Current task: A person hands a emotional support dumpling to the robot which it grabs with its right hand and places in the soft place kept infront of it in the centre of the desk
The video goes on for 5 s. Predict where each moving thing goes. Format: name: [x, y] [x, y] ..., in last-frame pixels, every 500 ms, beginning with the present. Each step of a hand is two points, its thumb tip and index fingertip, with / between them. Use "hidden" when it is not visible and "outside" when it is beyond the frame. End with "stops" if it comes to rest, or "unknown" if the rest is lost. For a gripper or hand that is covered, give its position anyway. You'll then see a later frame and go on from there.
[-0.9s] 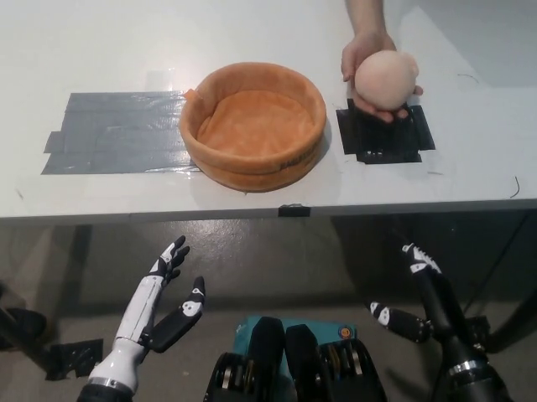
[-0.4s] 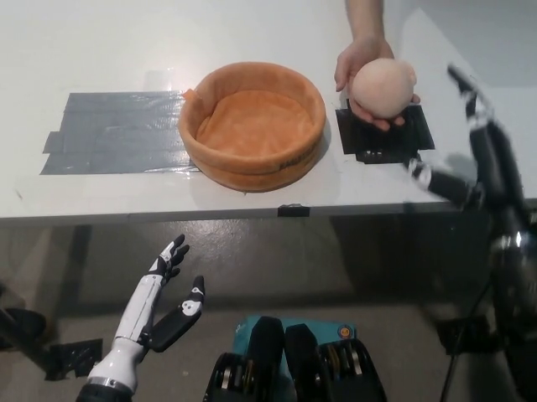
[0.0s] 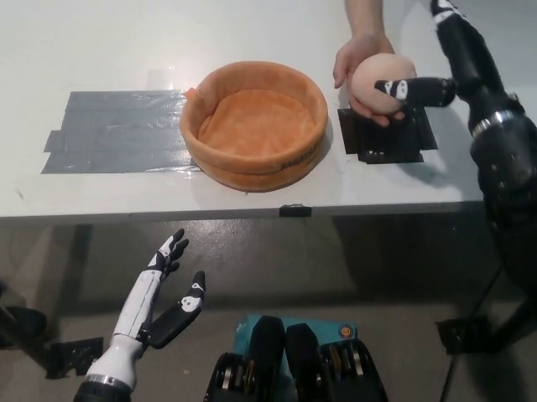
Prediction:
peach plush dumpling: [383, 83] [376, 88] [388, 88] [387, 87] [387, 77] [388, 62] hidden [244, 80] [232, 104] [230, 111] [230, 111]
left robot hand: [201, 272]/[182, 230] [204, 270]/[185, 227] [206, 270]/[187, 226] [206, 269]/[187, 226] [205, 268]/[187, 225] [205, 267]/[187, 223] stops
right robot hand: [376, 85]/[424, 0] [362, 94]/[379, 3] [366, 111]/[384, 33] [370, 113]/[389, 48] [370, 99]/[390, 46] [351, 47]/[373, 18] [281, 0]/[299, 0] [234, 84]/[246, 39] [228, 128]/[237, 55] [227, 84]/[254, 11] [261, 130]/[286, 18]
human hand: [336, 86]/[386, 125] [329, 92]/[378, 131] [339, 93]/[374, 130] [341, 87]/[370, 134] [344, 75]/[362, 126] [347, 64]/[354, 111] outside outside outside outside outside

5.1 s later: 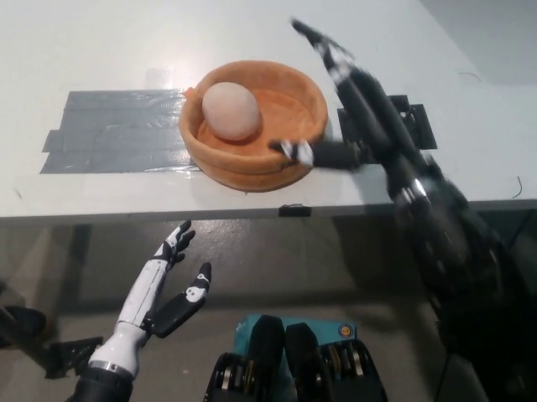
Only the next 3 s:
right robot hand: [270, 145]/[294, 23] [349, 254]/[390, 161] [352, 290]/[383, 207] [352, 304]/[383, 228] [351, 307]/[381, 230] stops

